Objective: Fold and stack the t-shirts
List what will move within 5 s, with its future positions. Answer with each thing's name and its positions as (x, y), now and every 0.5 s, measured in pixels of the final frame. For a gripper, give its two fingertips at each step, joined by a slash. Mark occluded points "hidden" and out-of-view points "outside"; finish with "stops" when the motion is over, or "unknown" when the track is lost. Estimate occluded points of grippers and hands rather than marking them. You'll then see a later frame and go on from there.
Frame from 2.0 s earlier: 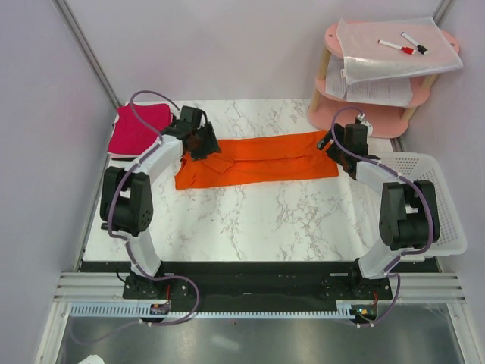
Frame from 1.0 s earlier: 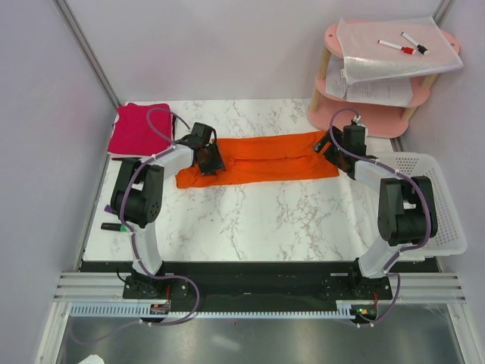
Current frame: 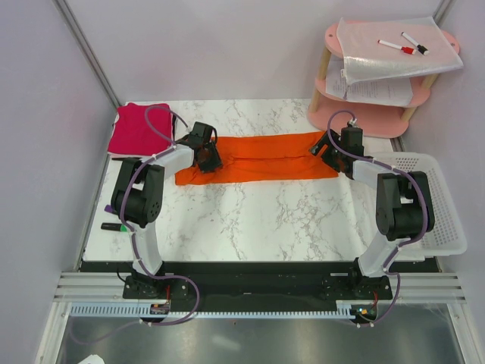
orange t-shirt: (256, 158) (256, 158) (256, 158) (256, 158) (256, 158) (256, 158) (257, 159) (262, 166) (259, 181) (252, 187) (252, 187)
robot's left gripper: (214, 170)/(221, 167) (211, 169)/(224, 163) (216, 167)/(220, 165) (217, 163)/(217, 163) (216, 132)/(232, 125) (213, 154)/(213, 154) (205, 179)/(205, 179) (205, 171)/(205, 171) (216, 140)/(216, 140) (222, 149)/(222, 149) (244, 198)/(244, 198)
robot's right gripper: (310, 150)/(325, 161) (309, 151)/(324, 162) (307, 152)/(322, 162) (307, 152)/(322, 162) (304, 150)/(321, 158) (293, 135)/(293, 135) (296, 145)/(296, 145) (302, 163)/(302, 163) (274, 204)/(274, 204) (251, 175)/(251, 175) (253, 149)/(253, 149)

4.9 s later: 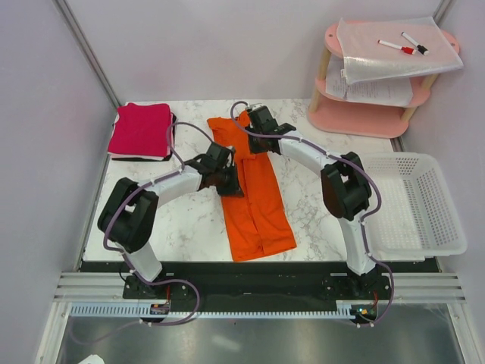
orange t-shirt: (252, 187) (252, 187) (255, 182) (255, 181) (255, 181) (255, 181) (255, 179) (255, 169) (254, 157) stops
robot's left gripper: (243, 195)/(243, 195) (243, 223)/(243, 223) (238, 223)/(238, 223) (224, 205)/(245, 203) (211, 238)/(231, 234) (221, 240)/(236, 236) (231, 243)/(231, 243) (237, 209)/(237, 209) (232, 177)/(232, 177) (227, 165)/(243, 157) (217, 173)/(234, 165)
robot's right gripper: (252, 149)/(252, 149) (257, 146)/(257, 146) (272, 141)/(272, 141) (276, 134)/(288, 135) (285, 216)/(303, 218) (278, 240)/(293, 243) (284, 247)/(284, 247) (280, 215)/(280, 215) (278, 177)/(278, 177) (276, 163)/(276, 163) (277, 151)/(296, 156)

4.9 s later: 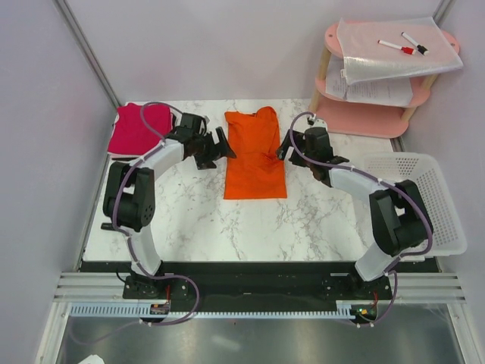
orange t-shirt: (255, 155) (255, 155) (255, 158) (252, 175) (251, 167) (251, 161) (252, 157) (252, 155) stops
robot's left gripper: (217, 166)/(235, 157) (223, 194)/(237, 187) (231, 197)/(231, 197) (227, 216)/(227, 216) (227, 190)/(227, 190) (224, 155)/(224, 155) (228, 138)/(228, 137) (214, 151)/(231, 139) (246, 136)/(246, 136) (244, 142)/(244, 142) (231, 145)/(231, 145)
robot's right gripper: (277, 152)/(297, 157) (279, 185)/(295, 190) (281, 200)/(281, 200) (282, 220)/(282, 220) (281, 192)/(281, 192) (279, 154)/(279, 154) (275, 136)/(275, 136) (271, 132)/(290, 138) (260, 131)/(260, 131) (261, 137)/(261, 137) (263, 136)/(263, 136)

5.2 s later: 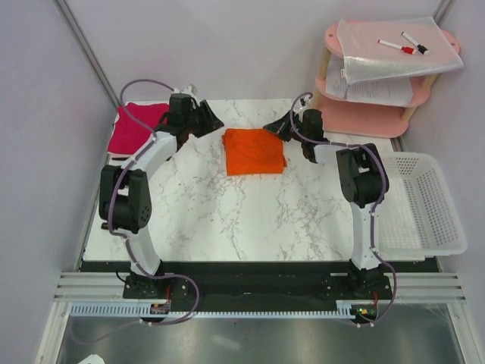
stack of folded shirts with crimson top: (141, 132) (141, 132) (141, 132) (141, 132) (141, 132) (136, 133) (173, 134) (182, 134) stops
robot's left gripper: (213, 129)/(222, 125) (163, 151)/(185, 146) (150, 148)/(170, 149) (153, 149)/(172, 151) (153, 148)/(171, 151) (156, 154)/(156, 154) (196, 156)/(197, 156) (199, 143)/(220, 142) (226, 163)/(245, 159) (227, 163)/(245, 159) (224, 160)/(243, 155)
robot's right gripper: (264, 128)/(264, 128) (266, 134)/(266, 134) (269, 148)/(269, 148) (268, 148)/(268, 148) (265, 151)/(265, 151) (266, 151)/(266, 151) (267, 157)/(267, 157) (268, 158)/(268, 158) (272, 155)/(272, 155) (279, 151)/(279, 151) (281, 153)/(281, 153)

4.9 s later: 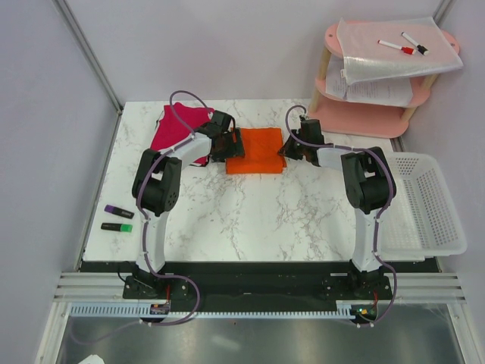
orange t-shirt: (255, 151) (256, 150) (261, 151) (257, 148) (230, 132) (194, 121) (184, 123) (183, 125) stops
robot's left gripper: (225, 160)/(243, 156) (230, 155)/(247, 150) (255, 153)/(255, 153) (249, 143)/(249, 143) (224, 121)/(225, 121) (182, 114)/(182, 114) (172, 126)/(172, 126) (158, 132)/(178, 125) (168, 100)/(170, 98) (195, 129)/(195, 129) (202, 140)/(202, 140)
robot's right gripper: (280, 153)/(280, 153) (281, 152)/(281, 152) (280, 153)/(281, 153) (280, 154)/(297, 158) (277, 162)/(293, 167) (271, 159)/(287, 164) (269, 158)/(284, 162) (263, 160)/(279, 164) (255, 157)/(264, 158) (216, 121)/(216, 121) (197, 131)/(197, 131)

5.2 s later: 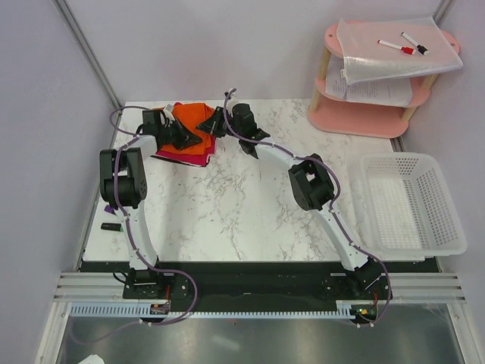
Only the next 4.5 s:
robot's left gripper: (202, 141)/(202, 141) (200, 130)/(200, 130) (181, 129)/(181, 129) (177, 125)/(177, 125) (177, 105)/(177, 105) (186, 114)/(186, 114) (217, 98)/(217, 98) (228, 123)/(228, 123) (225, 114)/(225, 114) (218, 149)/(218, 149)
robot's right gripper: (197, 129)/(197, 129) (203, 136)/(203, 136) (204, 137)/(204, 137) (205, 140)/(205, 140) (221, 138)/(221, 138) (232, 154)/(232, 154) (236, 163)/(236, 163) (237, 167)/(237, 167) (244, 171)/(244, 171) (267, 159)/(267, 159)

